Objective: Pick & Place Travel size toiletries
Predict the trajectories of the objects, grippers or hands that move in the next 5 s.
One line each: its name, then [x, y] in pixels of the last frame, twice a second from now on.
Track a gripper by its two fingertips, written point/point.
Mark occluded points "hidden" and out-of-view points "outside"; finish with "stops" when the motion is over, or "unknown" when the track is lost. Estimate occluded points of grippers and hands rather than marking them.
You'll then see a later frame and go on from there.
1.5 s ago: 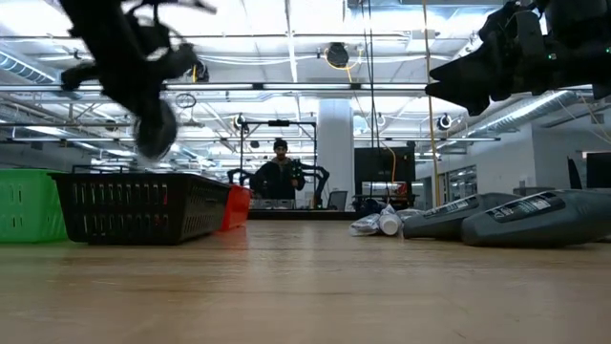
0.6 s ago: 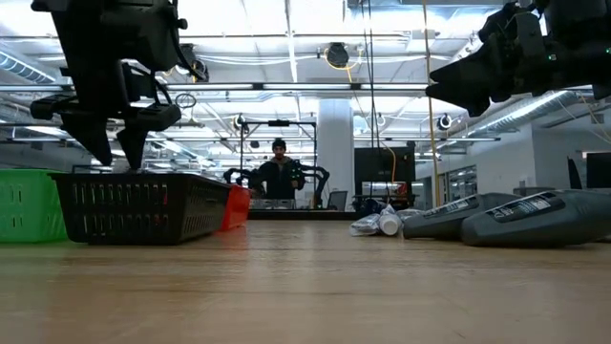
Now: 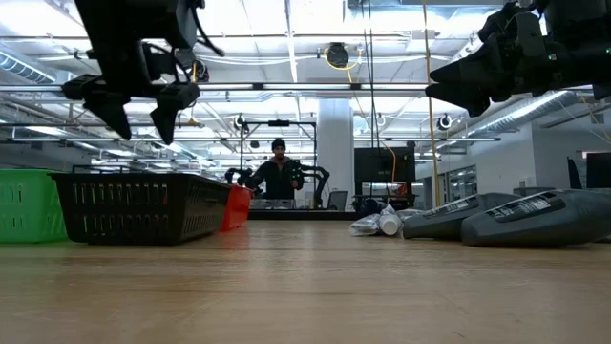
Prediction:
round plastic-wrapped compact: [426, 220] [426, 220] [426, 220] [426, 220] [427, 220] [425, 209] [420, 184] [420, 155] [424, 113] [428, 72] [435, 46]
robot's left gripper: [131, 139]/[167, 145] [178, 124]/[206, 126] [289, 49]/[296, 29] [294, 24]/outside [272, 17]/outside [272, 20]/outside [272, 21]/outside [272, 21]/outside [272, 21]/outside [280, 36]/[276, 17] [328, 47]/[329, 44]
robot's right gripper: [431, 84]/[426, 97] [435, 130]/[434, 141] [433, 192]/[432, 194] [438, 253]/[441, 245] [440, 246]/[442, 244] [431, 214]/[431, 214] [419, 180]/[419, 180] [418, 165]/[418, 165] [415, 148]/[415, 148] [414, 86]/[414, 86] [436, 35]/[436, 35]

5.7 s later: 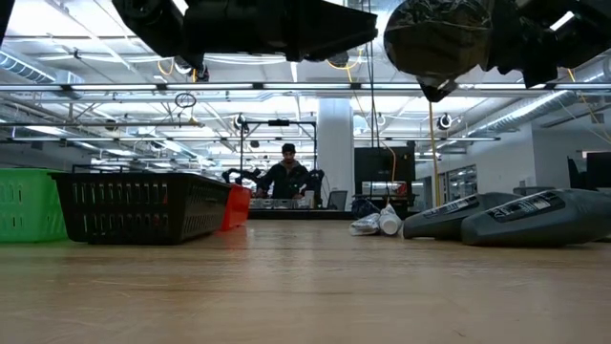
round plastic-wrapped compact: [437, 37] [436, 35] [436, 35] [438, 35] [434, 26] [346, 51] [257, 77] [204, 96] [189, 92] hidden [126, 69]
robot's left gripper: [379, 30]/[378, 22] [377, 35]/[379, 27] [415, 45]/[421, 38] [423, 33]/[425, 29] [418, 9]/[418, 9] [347, 17]/[346, 17] [251, 69]/[252, 69] [199, 90]/[200, 91] [196, 76]/[196, 76] outside [121, 74]/[121, 74]
robot's right gripper: [435, 32]/[435, 32] [435, 29]/[435, 29] [434, 28]/[434, 28] [435, 30]/[435, 30] [440, 25]/[430, 36] [468, 22]/[435, 55] [468, 42]/[449, 63] [448, 93]/[442, 104] [448, 92]/[442, 102] stops

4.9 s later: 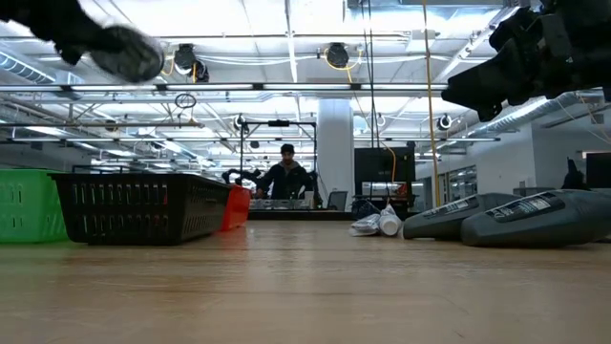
round plastic-wrapped compact: [127, 54] [122, 126] hidden hidden hidden hidden hidden hidden hidden hidden hidden
robot's left gripper: [126, 51]/[125, 50] [125, 123]/[125, 124] [111, 178]/[111, 179] [110, 169]/[117, 179] [126, 138]/[131, 147] [121, 166]/[128, 172] [129, 192]/[135, 196] [167, 133]/[173, 132] [214, 18]/[210, 7] [213, 39]/[210, 30] [215, 33]/[212, 24]
robot's right gripper: [451, 88]/[444, 100] [451, 89]/[443, 100] [451, 89]/[443, 100] [451, 89]/[443, 100] [451, 88]/[444, 100] [451, 88]/[444, 100] [451, 88]/[444, 100] [451, 88]/[444, 101] [455, 72]/[443, 88] [485, 188]/[473, 192] [500, 232]/[487, 230]

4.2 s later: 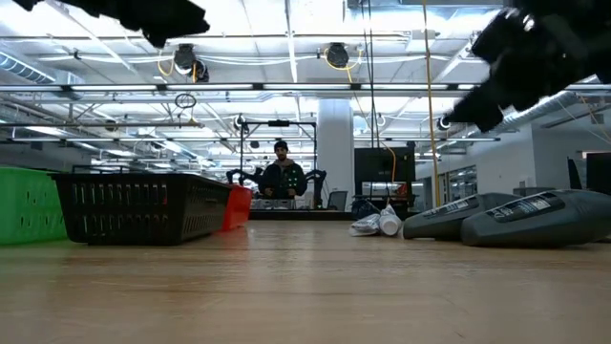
dark blue toiletry tube: hidden hidden hidden [446, 173] [414, 105] [405, 87] [403, 84] [402, 83] [402, 84] [394, 73] [371, 64]
robot's left gripper: [213, 27]/[209, 17] [214, 35]/[211, 27] [215, 34]/[212, 24] [215, 34]/[212, 24] [238, 42]/[237, 32] [294, 34]/[296, 19] [369, 50]/[381, 39] [390, 65]/[408, 60] [389, 77]/[400, 74] [392, 73]/[399, 71] [363, 44]/[368, 43]
robot's right gripper: [457, 117]/[447, 129] [500, 216]/[486, 218] [493, 228]/[485, 227] [461, 185]/[460, 185] [421, 118]/[421, 119] [413, 111]/[413, 111] [412, 107]/[411, 107] [411, 105]/[410, 105] [411, 105]/[410, 106] [412, 106]/[411, 107] [425, 110]/[415, 118]

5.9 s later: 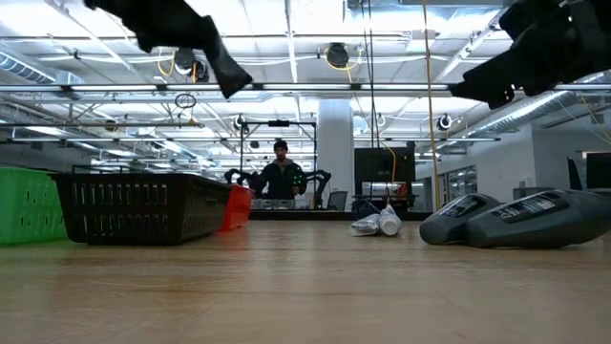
dark blue toiletry tube: [222, 61] [188, 48] [126, 80] [63, 113] [28, 124] [18, 140] [40, 148] [88, 174] hidden hidden hidden
robot's left gripper: [216, 41]/[218, 35] [178, 24]/[177, 16] [146, 57]/[144, 49] [76, 102]/[72, 89] [42, 120]/[41, 107] [23, 142]/[21, 130] [36, 143]/[36, 126] [35, 141]/[35, 124] [32, 133]/[31, 113] [178, 33]/[172, 12] [214, 1]/outside
robot's right gripper: [467, 85]/[455, 97] [484, 76]/[472, 88] [485, 79]/[476, 89] [485, 79]/[476, 89] [485, 79]/[476, 89] [485, 79]/[476, 89] [485, 79]/[476, 89] [485, 79]/[476, 89] [485, 79]/[476, 89] [485, 77]/[475, 87] [479, 82]/[472, 92]

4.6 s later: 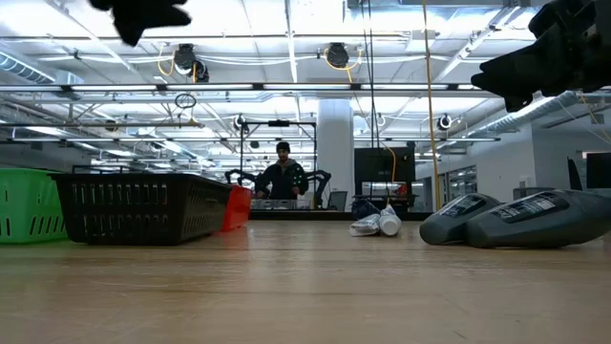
dark blue toiletry tube: [366, 209] [366, 209] [366, 209] [366, 209] [369, 210] [375, 210] [384, 210] [384, 210] [385, 209] [380, 195] [351, 137]
robot's left gripper: [195, 18]/[192, 0] [214, 4]/outside [215, 17]/[217, 7] [216, 26]/[218, 17] [216, 26]/[218, 17] [215, 27]/[218, 19] [215, 29]/[217, 21] [215, 29]/[217, 21] [215, 29]/[217, 21] [220, 43]/[223, 36] [246, 51]/[249, 47]
robot's right gripper: [485, 77]/[475, 87] [470, 88]/[466, 97] [415, 112]/[416, 114] [373, 179]/[370, 181] [368, 218]/[364, 216] [384, 208]/[380, 210] [412, 207]/[402, 205] [405, 227]/[395, 221] [415, 238]/[409, 236] [397, 219]/[397, 219] [346, 153]/[345, 154]

